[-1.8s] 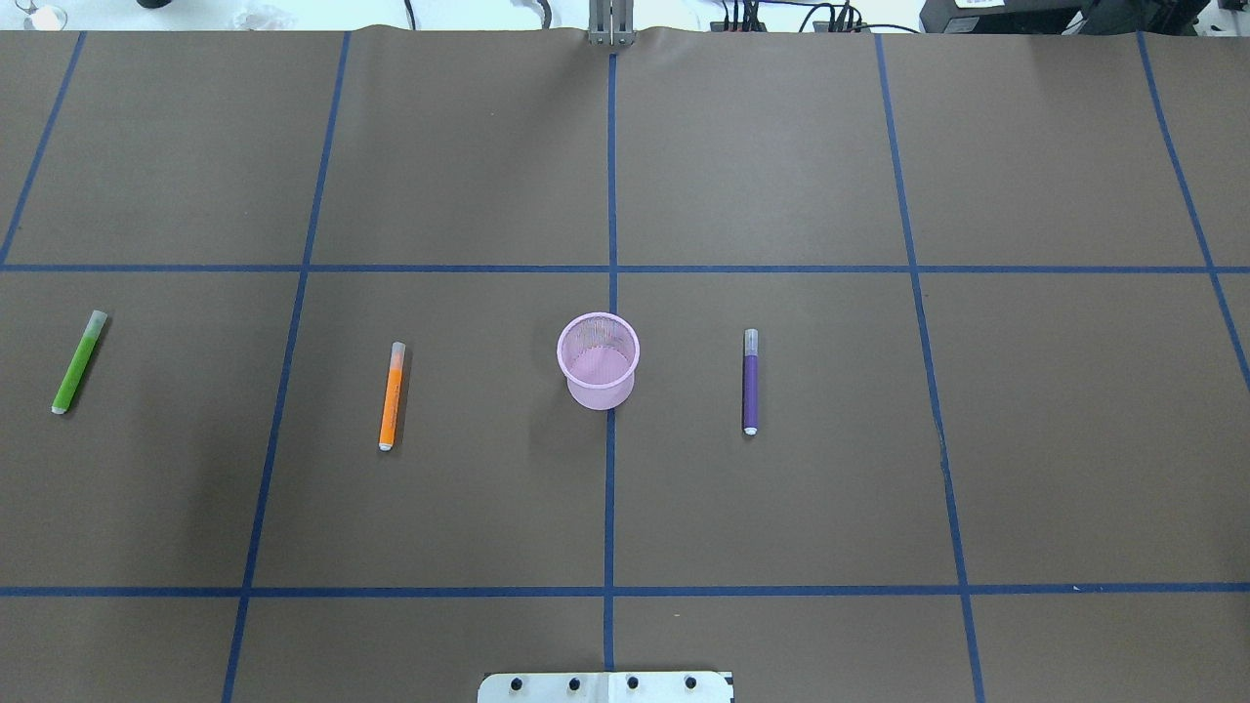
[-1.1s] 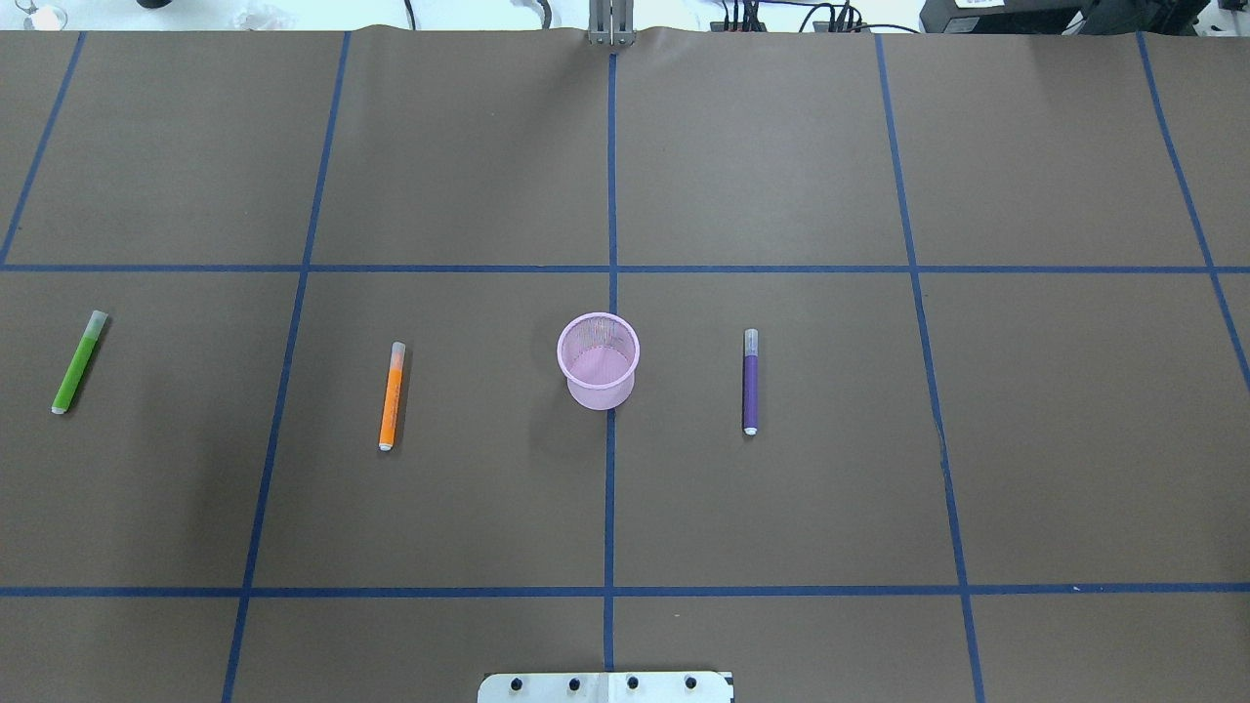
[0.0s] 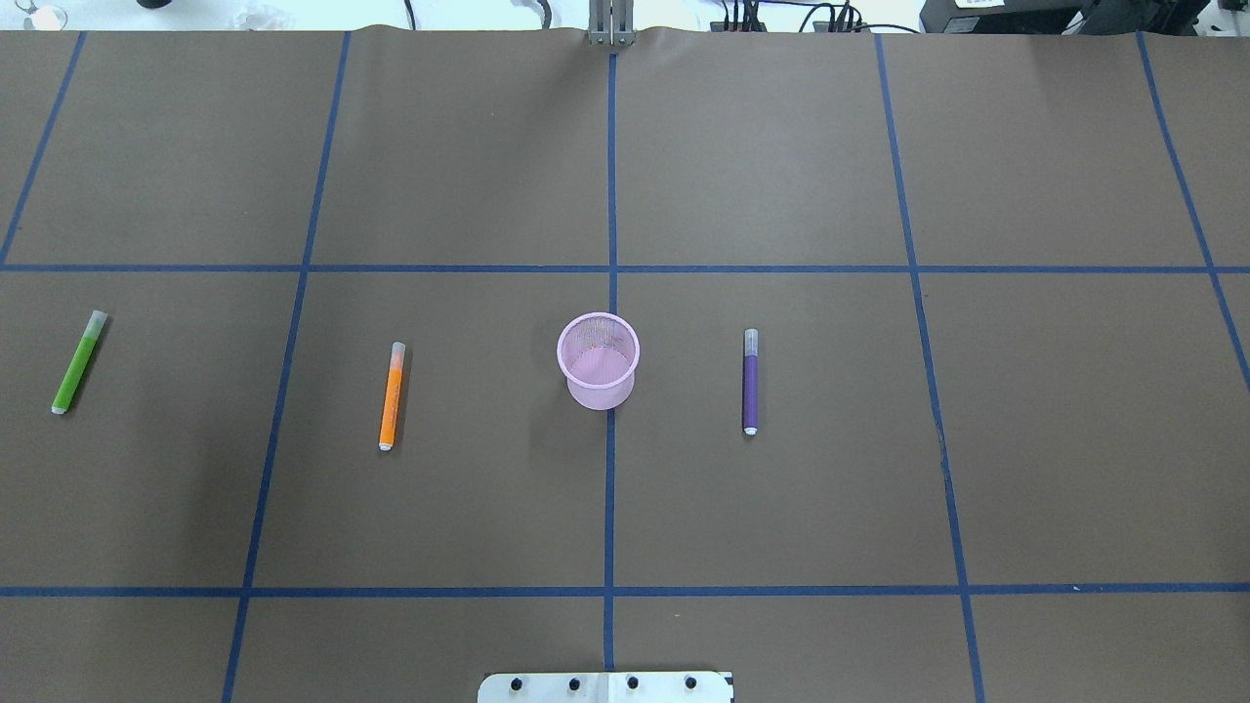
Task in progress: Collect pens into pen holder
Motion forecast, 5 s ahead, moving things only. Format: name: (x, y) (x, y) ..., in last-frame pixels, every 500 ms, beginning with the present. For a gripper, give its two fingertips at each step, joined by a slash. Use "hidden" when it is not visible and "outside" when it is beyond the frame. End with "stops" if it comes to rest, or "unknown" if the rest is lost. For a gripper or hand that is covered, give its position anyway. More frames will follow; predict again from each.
yellow pen: hidden hidden hidden hidden (1077, 171) (853, 214) (677, 258) (621, 300) (601, 331) hidden (613, 351)
robot's left gripper: outside outside outside outside outside outside outside outside outside outside outside/(4, 212)
robot's right gripper: outside outside outside (1241, 164)/outside (1075, 124)/(1085, 118) (838, 141)/(849, 137) (656, 231)/(669, 227) (600, 273)/(614, 269) (581, 289)/(596, 284) (554, 299)/(613, 278) (562, 260)/(641, 238)

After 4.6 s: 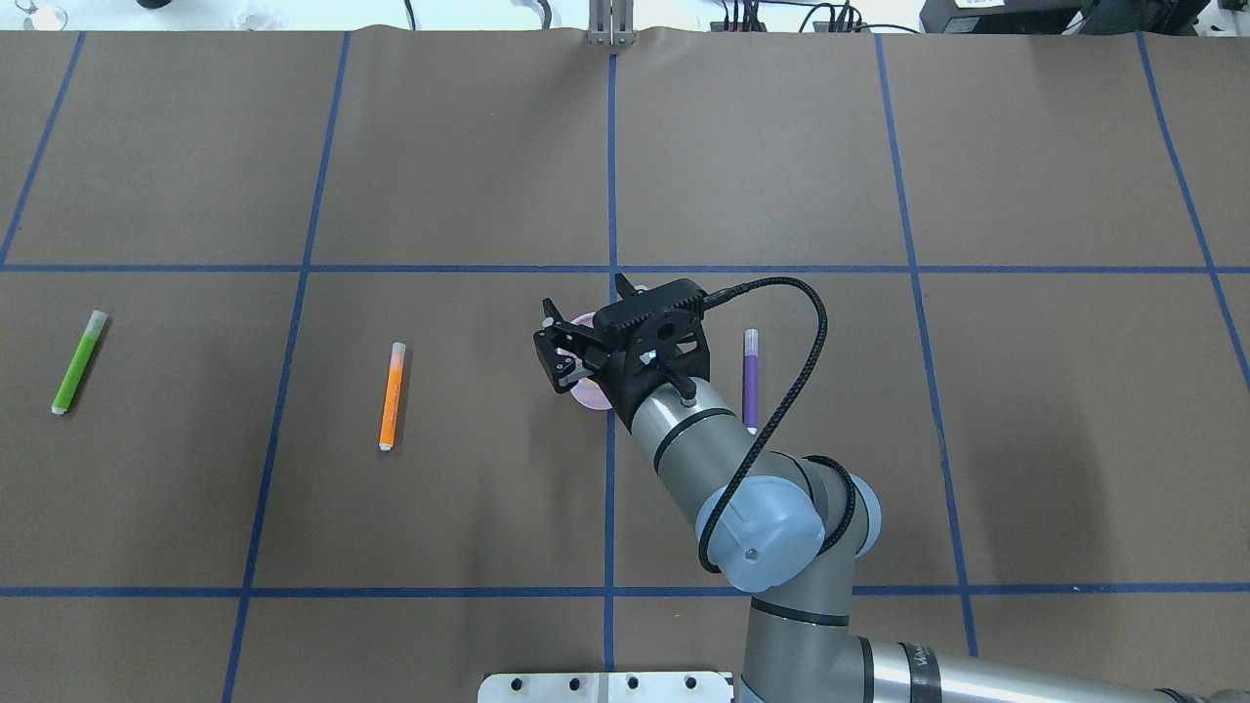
green pen: (80, 363) (80, 363) (80, 363) (80, 363) (80, 363) (80, 363) (80, 363) (80, 363) (78, 360) (99, 340) (188, 263)
robot's left gripper: outside outside/(11, 219) outside/(61, 281) (24, 307)/(88, 322) (57, 325)/(109, 339) (68, 333)/(105, 344) (77, 335)/(111, 345) (90, 337)/(114, 344) (98, 338)/(109, 341) (116, 314)/(127, 319) (202, 234)/(212, 240)
robot's right gripper: (547, 300)/(618, 275) (578, 243)/(657, 222) (697, 177)/(775, 167) (834, 130)/(912, 130) (889, 133)/(965, 127) stops

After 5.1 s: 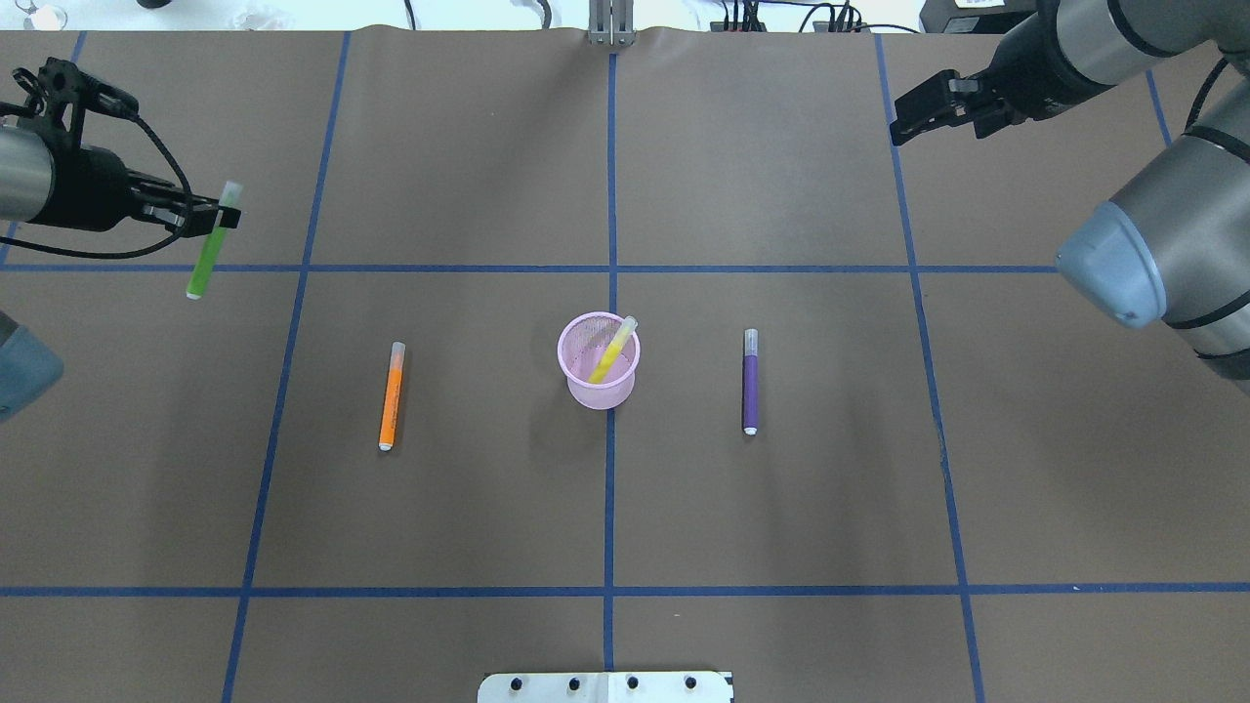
green pen: (215, 240) (305, 215) (394, 229) (596, 292) (603, 340) (607, 350) stops
robot's left gripper: (233, 212)/(242, 218) (371, 189)/(379, 196) (567, 247)/(577, 257) (605, 258)/(615, 269) (598, 261)/(624, 289) (550, 264)/(602, 317) (427, 247)/(487, 296) (240, 222)/(313, 253) (156, 221)/(234, 244) (153, 215)/(231, 239) (145, 204)/(226, 228)
robot's right gripper: (895, 136)/(971, 129) (899, 139)/(975, 132) (896, 137)/(972, 130) (891, 137)/(968, 130) (890, 138)/(967, 130) (881, 145)/(958, 139) (837, 184)/(914, 188) (808, 253)/(886, 258) (776, 305)/(851, 312) (743, 338)/(807, 348) (732, 347)/(775, 354)

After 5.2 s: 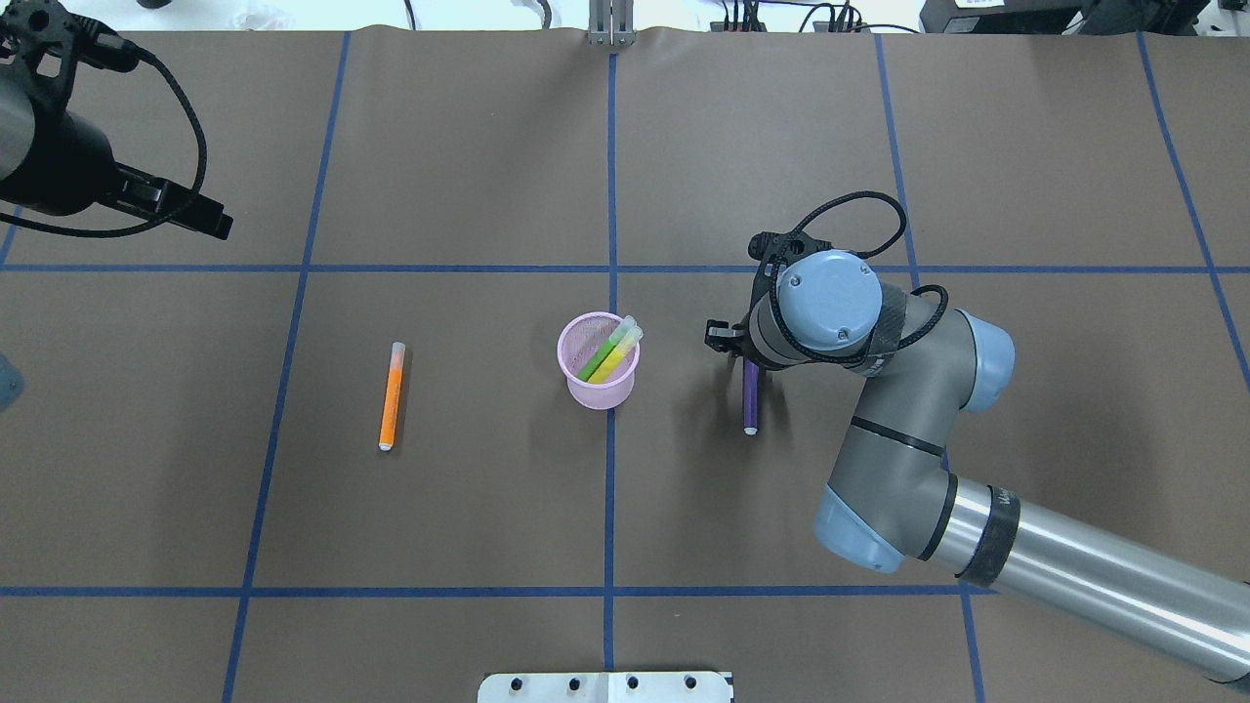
purple pen: (750, 381) (749, 381) (740, 375) (720, 320) (700, 265) (633, 262) hidden hidden (580, 346) stops
robot's left gripper: (145, 203)/(226, 228) (143, 204)/(224, 227) (143, 205)/(225, 228) (146, 210)/(228, 232) (151, 215)/(231, 237) (153, 217)/(233, 238) (154, 219)/(234, 239) (156, 218)/(236, 239) (213, 258)/(288, 280) (304, 311)/(380, 321) (347, 332)/(420, 338)
robot's right gripper: (733, 348)/(768, 353) (738, 353)/(756, 355) (737, 352)/(749, 354) (734, 296)/(747, 298) (708, 210)/(722, 215) (641, 223)/(655, 230) (617, 252)/(632, 257) (591, 255)/(643, 272) (588, 233)/(670, 261) (680, 172)/(764, 195) (799, 133)/(886, 145)

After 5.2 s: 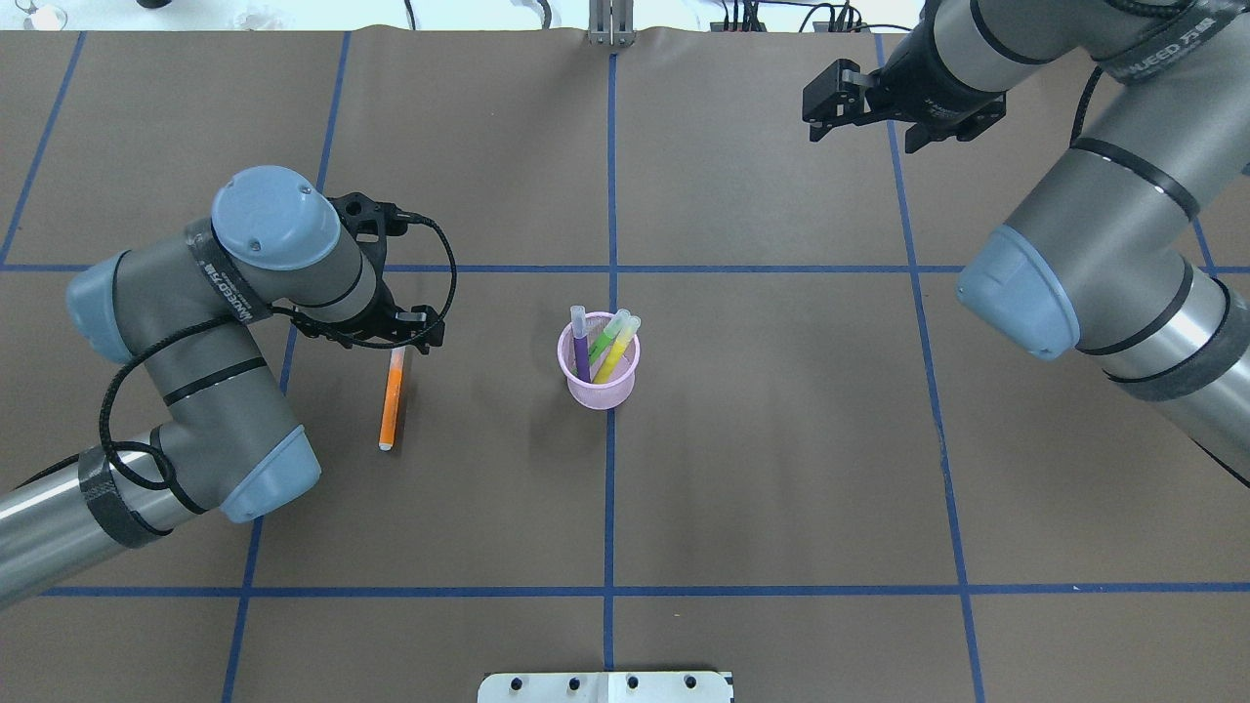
orange pen: (393, 396) (393, 396) (393, 396) (393, 395) (393, 393) (422, 372) (471, 339) (533, 308) (593, 308) (601, 322) (607, 344)
robot's left gripper: (356, 339)/(427, 345) (378, 353)/(424, 358) (379, 357)/(419, 361) (391, 356)/(423, 359) (399, 355)/(414, 357) (414, 340)/(427, 341) (489, 281)/(501, 284) (571, 247)/(583, 253) (603, 254)/(615, 260) (608, 261)/(621, 269) (581, 253)/(642, 291)

